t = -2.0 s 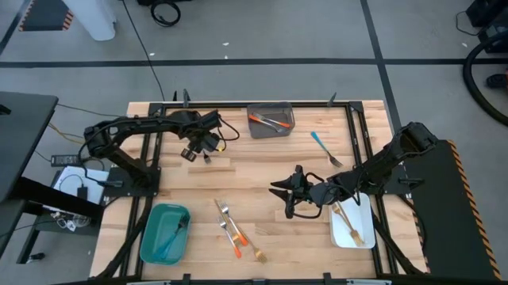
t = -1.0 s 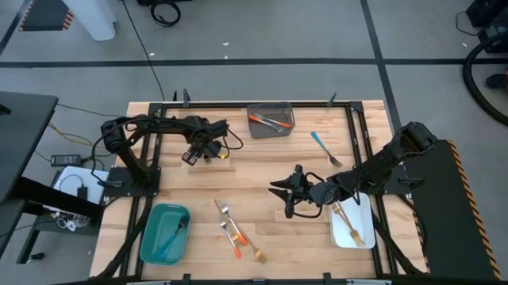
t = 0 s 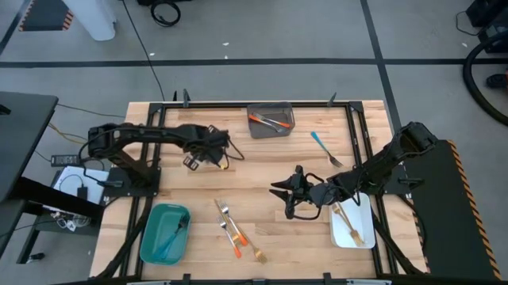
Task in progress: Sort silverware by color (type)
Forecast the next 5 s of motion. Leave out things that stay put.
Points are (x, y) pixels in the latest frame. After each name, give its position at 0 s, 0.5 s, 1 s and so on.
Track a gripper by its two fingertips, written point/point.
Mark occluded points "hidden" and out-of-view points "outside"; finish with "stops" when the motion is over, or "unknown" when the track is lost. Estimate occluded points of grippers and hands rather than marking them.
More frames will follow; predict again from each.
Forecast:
blue-handled fork: hidden (202, 148) (202, 148) (202, 148) (202, 148) (202, 148) (202, 148) (201, 146) (199, 150) (199, 162) (200, 173)
robot's left gripper: (209, 147)/(205, 153) (206, 170)/(203, 176) (213, 168)/(211, 174) (212, 160)/(213, 166) (210, 159)/(212, 165) (209, 159)/(211, 164) (207, 158)/(209, 164) (207, 159)/(208, 161) (204, 163)/(204, 163) (210, 171)/(210, 171) (208, 179)/(208, 179)

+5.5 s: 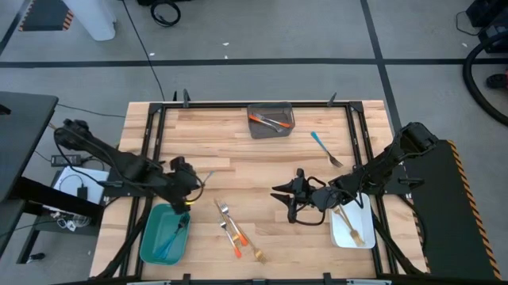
blue-handled fork: (200, 184) (180, 183) (161, 186) (158, 190) (166, 202) (171, 215) (173, 224) (174, 229) (173, 232) (171, 235) (170, 238)
robot's left gripper: (199, 187)/(199, 188) (180, 186)/(180, 186) (167, 193)/(167, 193) (161, 201)/(161, 201) (165, 212)/(165, 212) (171, 229)/(171, 229) (171, 232)/(171, 232) (176, 237)/(176, 237) (174, 233)/(174, 233) (173, 228)/(179, 231) (203, 221)/(206, 226)
robot's right gripper: (271, 194)/(272, 188) (271, 193)/(272, 188) (271, 191)/(272, 186) (267, 180)/(269, 175) (265, 174)/(267, 169) (264, 178)/(265, 173) (263, 187)/(263, 181) (264, 195)/(263, 189) (264, 199)/(264, 193) stops

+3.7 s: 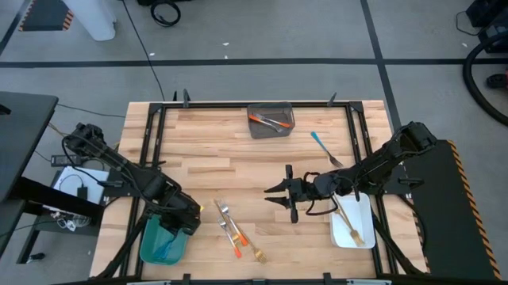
blue-handled fork: (174, 230) (172, 233) (171, 236) stops
robot's left gripper: (175, 236)/(175, 236) (173, 231)/(175, 231) (177, 229)/(184, 233) (209, 215)/(210, 222) (229, 207)/(227, 215) (237, 206)/(234, 213) (238, 216)/(234, 222) (246, 226)/(242, 233) (250, 232)/(246, 239) (248, 236)/(245, 242) (249, 233)/(246, 238)
robot's right gripper: (264, 198)/(264, 191) (265, 201)/(264, 194) (265, 201)/(264, 194) (265, 201)/(264, 194) (270, 196)/(271, 190) (272, 190)/(274, 185) (262, 197)/(265, 193) (268, 207)/(271, 202) (273, 211)/(276, 206) stops

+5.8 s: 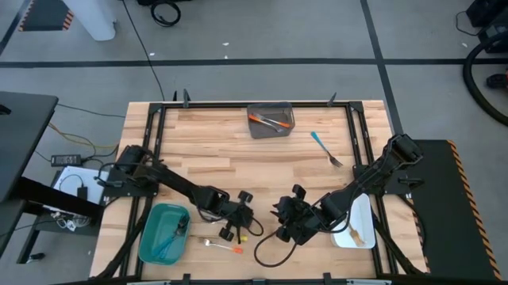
gold fork: (250, 226) (252, 212) (261, 191) (275, 169) (288, 160) (291, 152) (291, 151) (292, 153) (291, 150) stops
robot's left gripper: (248, 222)/(248, 223) (256, 204)/(256, 205) (261, 191)/(261, 192) (270, 169)/(270, 170) (283, 163)/(283, 164) (291, 150)/(291, 152) (290, 151)/(290, 153) (288, 153)/(288, 154) stops
robot's right gripper: (271, 212)/(274, 206) (269, 208)/(270, 203) (274, 195)/(276, 187) (286, 190)/(290, 183) (295, 183)/(300, 177) (300, 161)/(306, 156) (288, 162)/(294, 155) (291, 161)/(296, 153) (285, 154)/(289, 146) (279, 149)/(281, 144) (279, 146)/(280, 144)

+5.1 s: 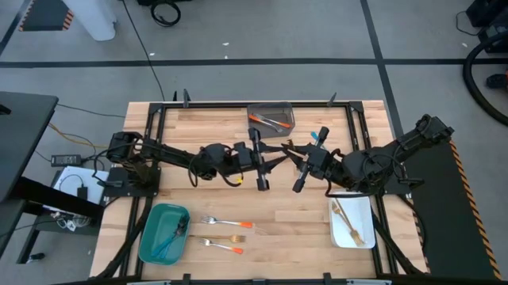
gold fork: (288, 150) (287, 153) (287, 158) (288, 163) (293, 167) (305, 173) (317, 181) (329, 190) (341, 200) (348, 209) (347, 211)
robot's left gripper: (287, 150)/(288, 157) (288, 161)/(289, 170) (278, 169)/(278, 177) (264, 179)/(263, 186) (253, 187)/(252, 195) (250, 186)/(249, 194) (258, 185)/(256, 193) (255, 182)/(254, 189) (259, 188)/(257, 195) (259, 180)/(258, 188) (247, 175)/(246, 183)
robot's right gripper: (280, 146)/(281, 144) (280, 149)/(281, 147) (281, 153)/(282, 152) (282, 165)/(283, 164) (290, 175)/(290, 174) (305, 182)/(305, 181) (315, 188)/(316, 187) (328, 199)/(329, 198) (343, 209)/(344, 208) (348, 211)/(349, 210) (347, 213)/(348, 212)

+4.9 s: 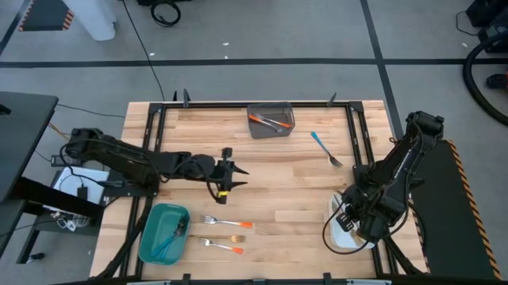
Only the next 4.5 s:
robot's left gripper: (249, 175)/(248, 183) (246, 175)/(245, 183) (246, 180)/(244, 188) (245, 180)/(243, 188) (248, 168)/(247, 176) (249, 157)/(249, 165) (248, 166)/(247, 174) (242, 172)/(241, 180) (234, 172)/(233, 180) (232, 173)/(231, 181)
robot's right gripper: (347, 212)/(348, 211) (346, 214)/(348, 213) (347, 214)/(352, 210) (344, 211)/(349, 207) (344, 215)/(353, 209) (349, 212)/(360, 207) (343, 204)/(354, 198) (336, 192)/(344, 185) (330, 177)/(337, 170) (321, 166)/(328, 159)

